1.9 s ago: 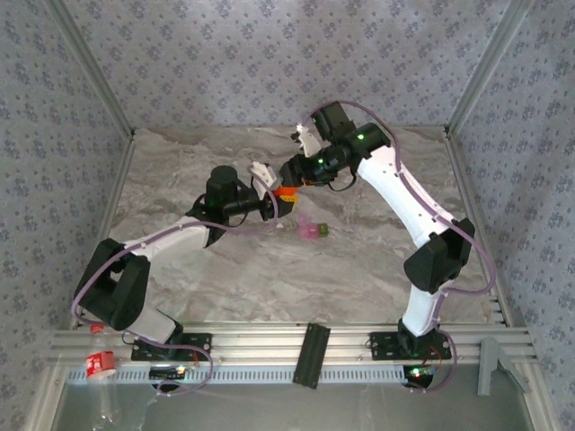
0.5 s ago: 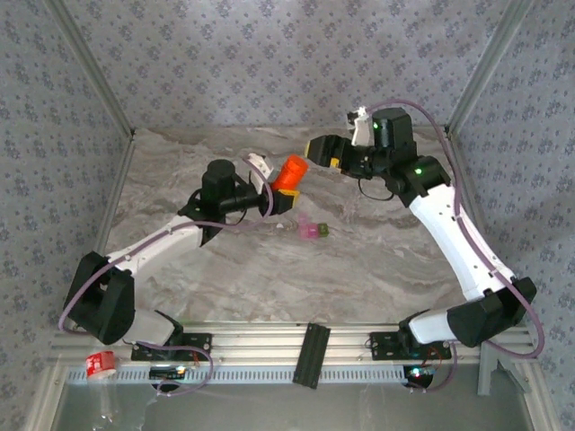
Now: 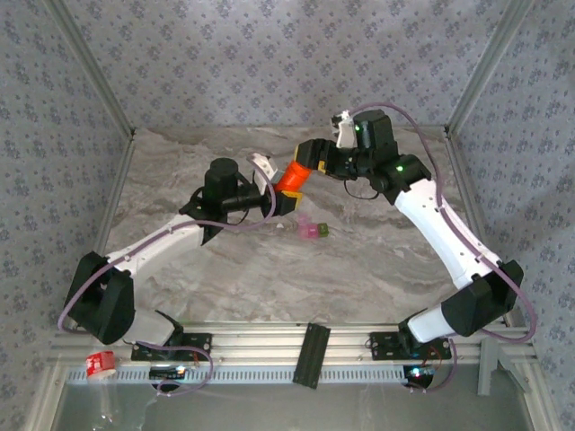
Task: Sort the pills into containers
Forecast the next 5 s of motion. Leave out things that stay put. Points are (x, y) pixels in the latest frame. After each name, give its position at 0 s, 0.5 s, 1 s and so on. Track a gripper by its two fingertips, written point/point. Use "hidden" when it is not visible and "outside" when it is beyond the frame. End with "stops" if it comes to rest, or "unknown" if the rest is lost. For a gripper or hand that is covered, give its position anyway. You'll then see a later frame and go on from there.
robot's right gripper: (295, 155)/(312, 162) (289, 162)/(304, 167) (292, 165)/(303, 168) (296, 168)/(302, 166) (305, 152)/(320, 155) (300, 154)/(319, 163) (288, 163)/(303, 168) (292, 164)/(301, 164) (294, 170)/(308, 164) (302, 156)/(322, 163) (292, 162)/(309, 168)

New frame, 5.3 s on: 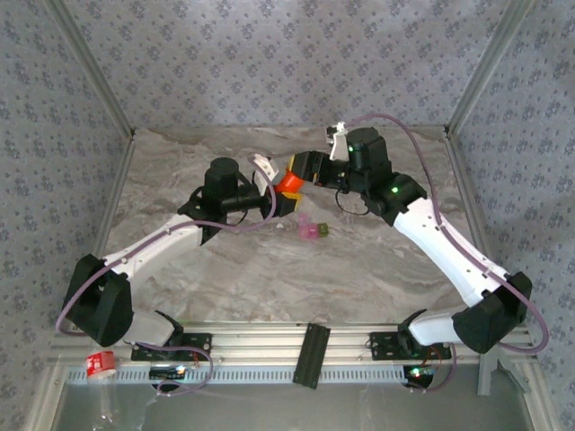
robot's right gripper: (291, 163)/(304, 167) (295, 168)/(302, 165) (307, 154)/(325, 158) (288, 159)/(309, 165) (294, 165)/(306, 166) (296, 169)/(306, 164) (296, 157)/(316, 164) (289, 160)/(310, 167) (304, 173)/(324, 180) (317, 171)/(336, 180) (292, 161)/(311, 167)

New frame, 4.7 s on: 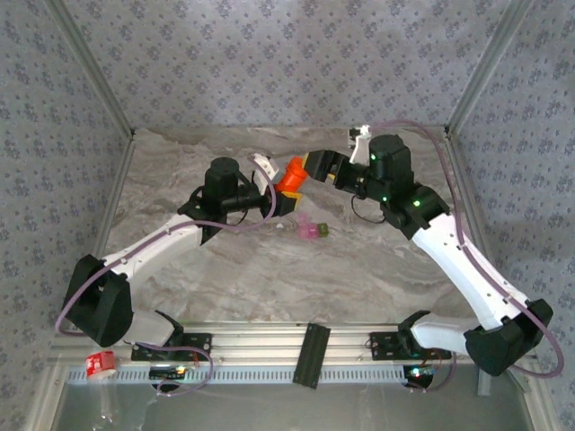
robot's right gripper: (305, 160)/(325, 167) (291, 163)/(306, 167) (295, 163)/(305, 163) (296, 165)/(303, 160) (303, 153)/(323, 158) (294, 156)/(315, 163) (290, 160)/(307, 165) (295, 162)/(304, 160) (304, 158)/(317, 158) (302, 153)/(322, 163) (294, 157)/(310, 164)

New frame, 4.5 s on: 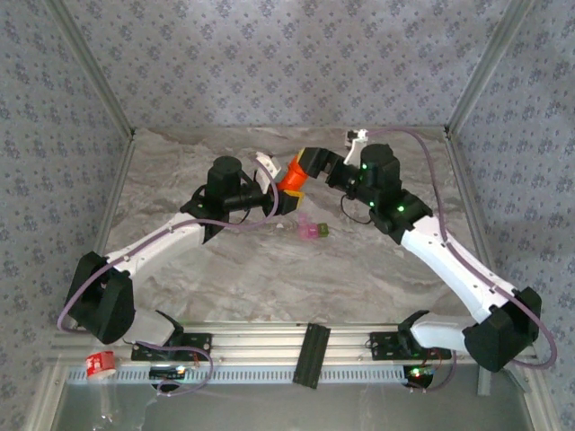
orange bottle cap: (301, 163) (300, 163) (300, 163) (299, 163) (300, 163) (300, 162) (303, 161) (315, 155) hidden hidden hidden
robot's right gripper: (302, 153)/(322, 163) (294, 157)/(310, 164) (293, 159)/(301, 158) (293, 161)/(306, 157) (298, 148)/(317, 158) (292, 156)/(306, 163) (297, 159)/(306, 159) (309, 156)/(316, 153) (349, 176)/(361, 179) (369, 218)/(382, 223) (366, 232)/(380, 239)

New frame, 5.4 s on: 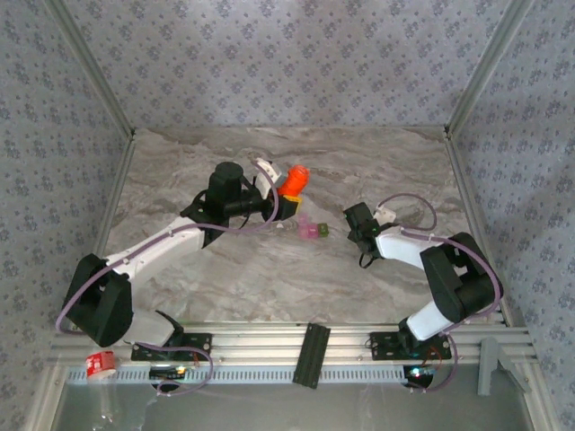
orange pill bottle: (288, 188) (287, 196) (286, 211) (288, 225) (288, 231) stops
robot's left gripper: (293, 188)/(302, 200) (289, 198)/(298, 209) (287, 216)/(296, 226) (288, 229)/(297, 238) (288, 239)/(297, 247) (289, 242)/(298, 249) (288, 240)/(297, 248) (283, 244)/(293, 251) stops
robot's right gripper: (362, 232)/(382, 243) (352, 209)/(373, 220) (328, 209)/(346, 215) (325, 218)/(338, 222) (322, 221)/(335, 223) stops

